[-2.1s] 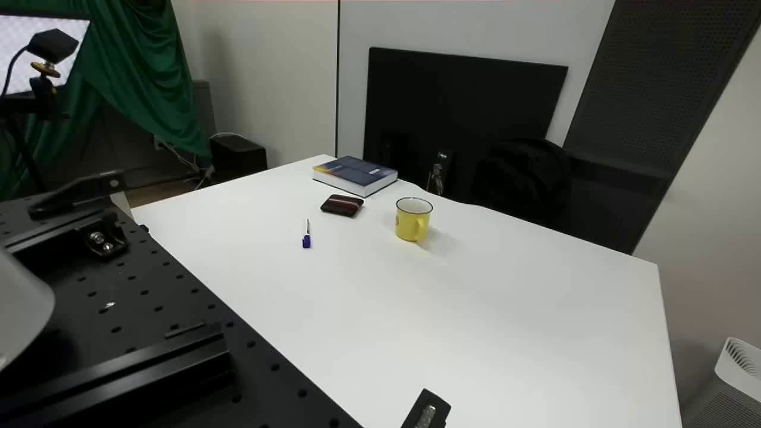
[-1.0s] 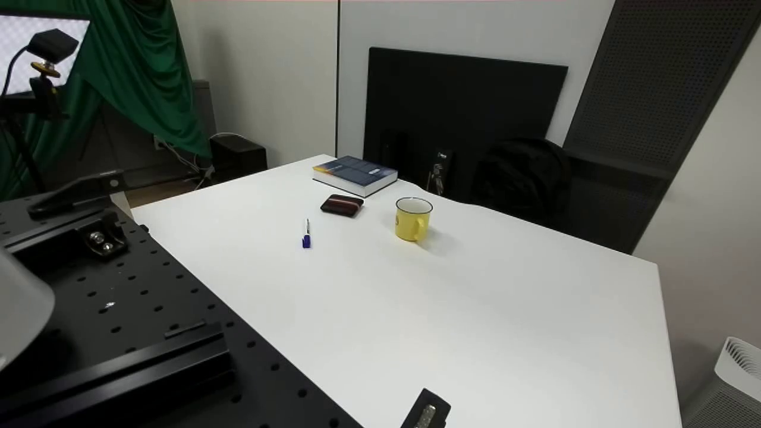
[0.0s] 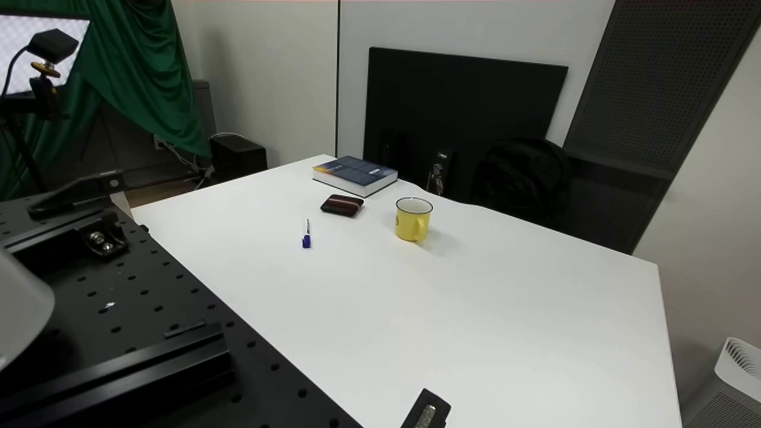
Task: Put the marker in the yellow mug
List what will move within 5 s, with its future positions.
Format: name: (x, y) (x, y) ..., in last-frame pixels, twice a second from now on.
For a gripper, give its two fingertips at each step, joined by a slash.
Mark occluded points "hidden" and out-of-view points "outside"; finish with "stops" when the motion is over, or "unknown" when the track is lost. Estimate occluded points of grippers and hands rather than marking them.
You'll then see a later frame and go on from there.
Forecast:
gripper: outside outside (374, 36)/(328, 35) (369, 54)/(324, 52) (369, 54)/(323, 52) (369, 74)/(325, 72) (396, 94)/(353, 92) (404, 124)/(361, 118) (393, 157)/(353, 147) (385, 185)/(345, 174) (389, 195)/(350, 189)

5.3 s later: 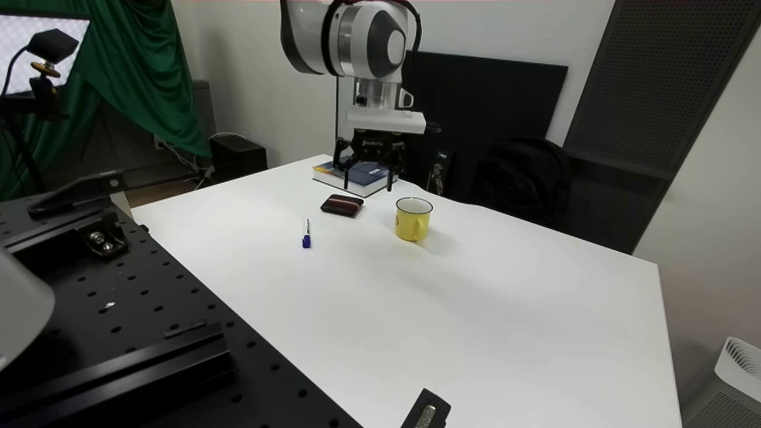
gripper: (388, 189)/(349, 188) (364, 174)/(327, 175) (353, 168)/(316, 168) (351, 169)/(314, 169) (352, 171)/(315, 172) (356, 181)/(320, 181) (337, 188)/(303, 189) (315, 198)/(281, 200) (320, 212)/(287, 214) (323, 216)/(291, 219) (322, 219)/(290, 221)

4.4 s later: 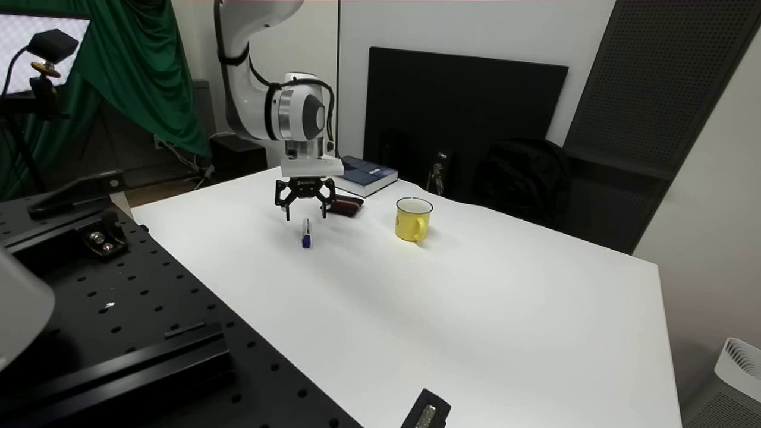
marker with blue cap: (307, 233) (307, 233) (308, 233) (310, 232) (320, 227) (340, 215) (364, 195) (382, 176) (404, 168) (417, 167) (412, 160)
gripper: (323, 216)/(290, 218) (323, 219)/(290, 221) (319, 222)/(293, 224) (313, 225)/(303, 225) (322, 226)/(315, 226) (344, 214)/(338, 214) (366, 192)/(360, 192) (384, 165)/(379, 166) (409, 154)/(404, 155) (424, 153)/(418, 154) (419, 140)/(414, 141)

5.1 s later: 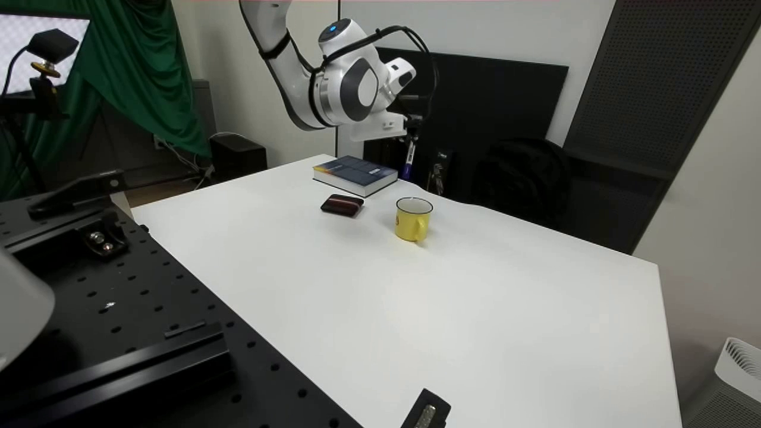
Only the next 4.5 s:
marker with blue cap: (410, 158) (411, 177) (417, 187) (420, 195) (416, 196) (416, 203) (416, 209) stops
gripper: (416, 142)/(411, 143) (416, 162)/(411, 162) (423, 170)/(418, 171) (426, 177)/(420, 178) (423, 180)/(417, 181) (428, 180)/(423, 181) (429, 187)/(417, 188) (431, 189)/(405, 192) (411, 183)/(383, 183) (391, 188)/(362, 183)

